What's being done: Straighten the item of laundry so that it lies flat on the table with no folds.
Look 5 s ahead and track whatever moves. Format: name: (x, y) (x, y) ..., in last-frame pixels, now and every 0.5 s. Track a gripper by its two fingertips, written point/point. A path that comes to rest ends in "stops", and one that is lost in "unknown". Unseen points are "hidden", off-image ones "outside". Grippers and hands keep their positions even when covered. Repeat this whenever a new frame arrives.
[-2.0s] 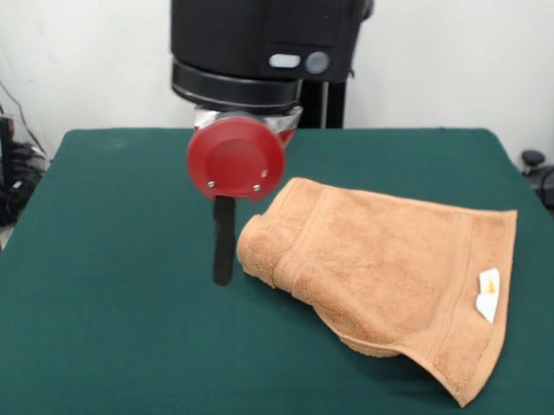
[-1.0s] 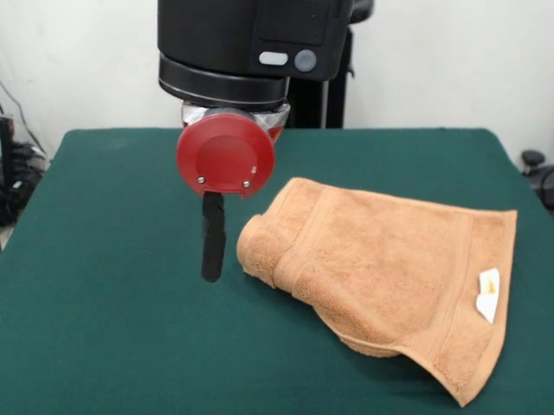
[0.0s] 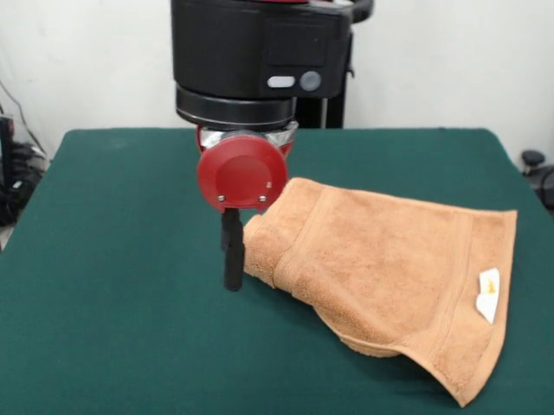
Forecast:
gripper: (229, 286)/(227, 258) (194, 282)/(195, 255) (190, 272)/(187, 246) (199, 267)/(190, 242) (230, 266)/(208, 243) (241, 264)/(217, 241) (234, 261)/(211, 239) (244, 261)/(221, 239) (262, 261)/(237, 239) (265, 260)/(240, 238) (270, 258)/(245, 236)

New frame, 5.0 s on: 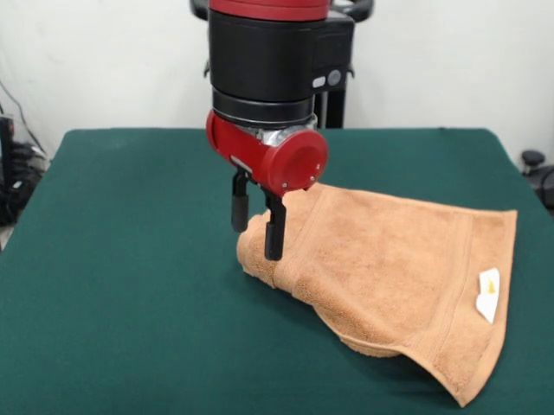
gripper: (270, 258)/(245, 236) (271, 258)/(248, 237) (256, 254)/(236, 233) (245, 245)/(228, 225) (251, 243)/(233, 223) (250, 245)/(232, 226) (250, 249)/(232, 230) (252, 254)/(233, 235) (255, 251)/(237, 233) (253, 246)/(235, 229) (242, 243)/(226, 226)

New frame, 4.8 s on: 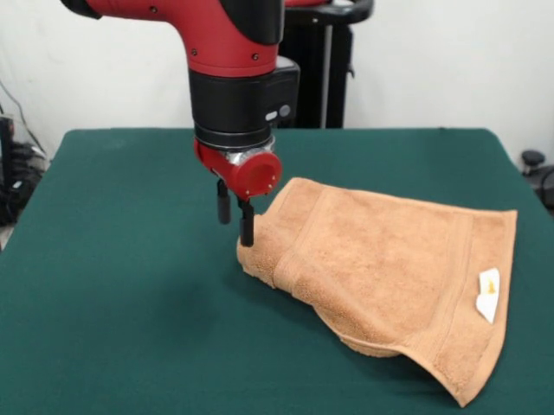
gripper: (244, 244)/(228, 227) (245, 242)/(230, 226) (247, 243)/(232, 226) (249, 243)/(233, 226) (249, 246)/(233, 229) (250, 248)/(234, 231) (251, 252)/(235, 236) (254, 257)/(237, 242) stops

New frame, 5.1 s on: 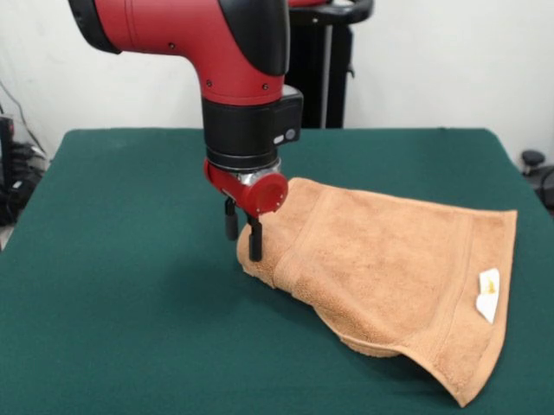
orange towel: (392, 272) (392, 272) (392, 272) (392, 272) (387, 272) (386, 271) (386, 271) (386, 271) (379, 271) (359, 272) (355, 272)
gripper: (252, 259)/(236, 243) (254, 265)/(238, 249) (255, 266)/(238, 251) (254, 266)/(237, 251) (251, 264)/(238, 252) (244, 258)/(244, 258) (246, 258)/(246, 258) (246, 258)/(246, 258) (237, 256)/(237, 256) (209, 249)/(209, 249) (210, 247)/(210, 247)

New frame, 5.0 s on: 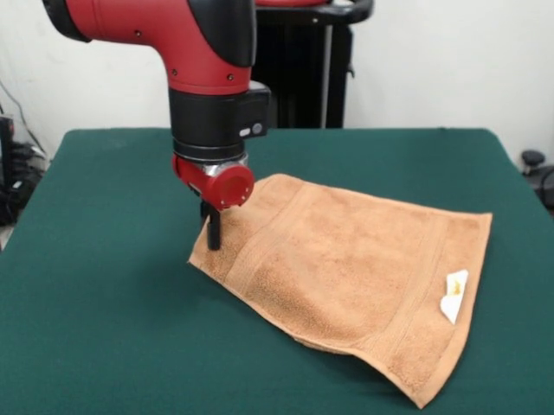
gripper: (210, 247)/(210, 247) (213, 246)/(213, 246) (215, 245)/(215, 245) (224, 253)/(206, 239) (223, 251)/(203, 238) (229, 248)/(207, 234) (206, 226)/(185, 210) (169, 226)/(149, 208) (168, 229)/(148, 210) (177, 230)/(156, 212) (196, 233)/(175, 215)

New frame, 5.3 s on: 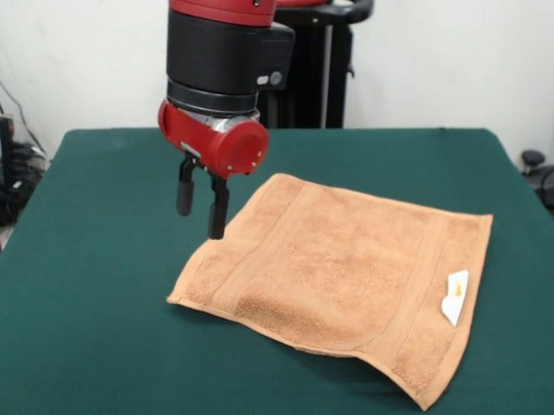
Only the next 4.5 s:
gripper: (209, 236)/(187, 217) (219, 241)/(196, 223) (213, 246)/(190, 228) (233, 264)/(211, 245) (281, 289)/(258, 269) (302, 301)/(281, 280) (302, 335)/(281, 312) (298, 381)/(279, 355) (295, 391)/(277, 364) (299, 387)/(281, 360)

